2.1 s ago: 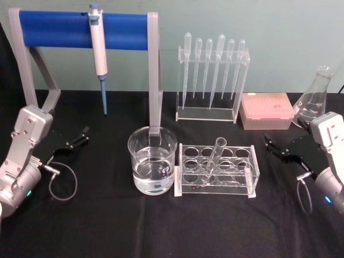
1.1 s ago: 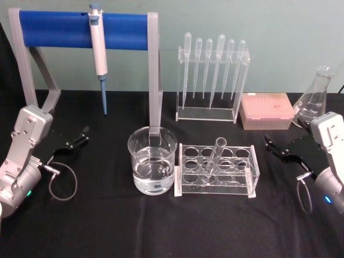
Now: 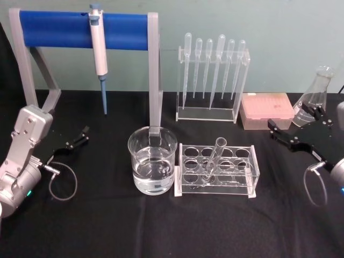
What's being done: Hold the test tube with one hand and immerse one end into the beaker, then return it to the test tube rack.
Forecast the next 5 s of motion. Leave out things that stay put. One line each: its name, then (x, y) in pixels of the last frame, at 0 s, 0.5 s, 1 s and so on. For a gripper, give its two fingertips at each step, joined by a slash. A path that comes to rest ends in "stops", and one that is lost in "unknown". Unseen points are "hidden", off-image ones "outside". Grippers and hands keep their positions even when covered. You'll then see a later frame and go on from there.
glass test tube: (214, 160) (214, 160) (214, 160) (214, 160) (214, 160) (214, 160) (214, 160) (214, 161) (213, 162) (214, 156) (217, 141)
robot's right gripper: (270, 125)/(302, 107) (261, 149)/(285, 125) (246, 162)/(263, 134) (232, 174)/(246, 141) (219, 177)/(232, 143) (208, 175)/(222, 141) (207, 172)/(220, 139) (209, 165)/(217, 145) (213, 159)/(216, 151) (214, 153)/(217, 145) (216, 133)/(220, 125)

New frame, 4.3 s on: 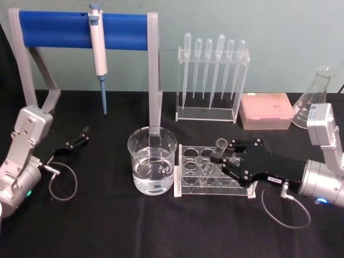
glass test tube: (213, 162) (216, 147) (219, 132) (220, 118) stops
robot's right gripper: (213, 159)/(216, 151) (215, 140)/(219, 132) (219, 122)/(223, 113) (219, 108)/(223, 100) (219, 105)/(223, 97) stops

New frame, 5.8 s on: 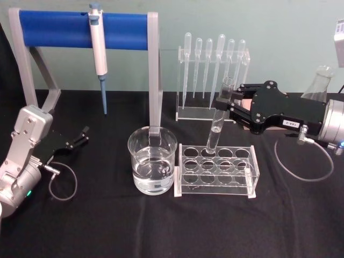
glass test tube: (219, 116) (219, 116) (219, 116) (219, 116) (219, 116) (219, 116) (219, 116) (219, 116) (212, 111) (200, 104) (177, 102)
robot's right gripper: (219, 105)/(223, 97) (219, 105)/(223, 97) (219, 105)/(223, 97) (219, 105)/(223, 97) (219, 105)/(223, 97) (219, 105)/(223, 97) (219, 105)/(223, 97) (219, 105)/(223, 97) (219, 105)/(223, 97) (210, 94)/(214, 86) (172, 90)/(176, 81)

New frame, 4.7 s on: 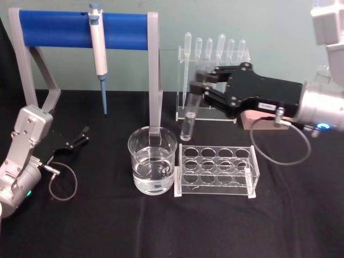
glass test tube: (195, 101) (166, 109) (155, 127) (157, 140) (158, 145) stops
robot's right gripper: (193, 89)/(196, 80) (160, 95)/(163, 87) (152, 120)/(155, 112) (153, 132)/(157, 124) (155, 138)/(159, 130) (155, 141)/(159, 134) stops

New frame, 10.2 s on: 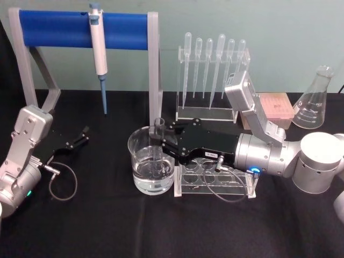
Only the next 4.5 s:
glass test tube: (158, 148) (158, 147) (159, 136) (167, 117) (188, 120) (208, 123) (220, 129) (218, 136) (216, 143) (215, 150)
robot's right gripper: (155, 141)/(158, 133) (155, 141)/(158, 133) (154, 130)/(158, 123) (164, 101)/(168, 93) (187, 94)/(191, 85) (213, 111)/(216, 103) (221, 120)/(224, 112) (218, 126)/(222, 118) (214, 136)/(218, 128) (214, 142)/(217, 134)

